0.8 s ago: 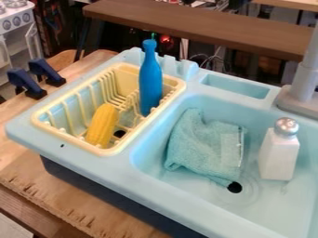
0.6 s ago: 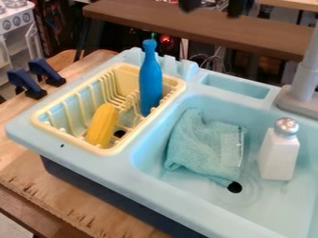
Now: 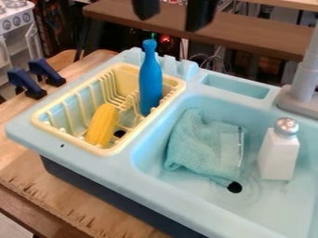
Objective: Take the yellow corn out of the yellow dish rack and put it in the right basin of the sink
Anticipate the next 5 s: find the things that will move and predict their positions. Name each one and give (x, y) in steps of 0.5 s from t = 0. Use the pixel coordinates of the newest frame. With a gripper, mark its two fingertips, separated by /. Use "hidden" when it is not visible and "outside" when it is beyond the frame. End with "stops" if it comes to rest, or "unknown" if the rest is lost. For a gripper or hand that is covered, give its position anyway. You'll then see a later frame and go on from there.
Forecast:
yellow corn cob: (101, 127) (101, 127) (101, 127) (101, 127) (101, 127) (101, 127) (101, 127) (100, 121) (107, 97) (191, 96) (264, 121)
black robot gripper: (148, 17)/(193, 30) (61, 50)/(107, 56) (39, 66)/(84, 69) (55, 80)/(97, 82) (75, 100)/(115, 101) (82, 117)/(121, 121) (81, 130)/(119, 136) (82, 129)/(115, 133) (91, 100)/(123, 106) (177, 100)/(210, 109) (251, 122)/(281, 136)

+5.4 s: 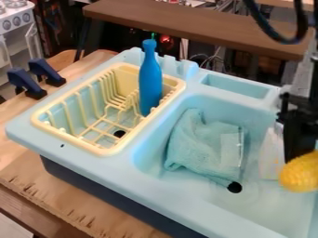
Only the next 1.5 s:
yellow corn cob: (309, 170) (266, 172) (263, 189) (275, 208)
black robot gripper: (296, 166)/(316, 186) (254, 170)/(282, 189) (253, 184)/(279, 206) (259, 193)/(291, 222)

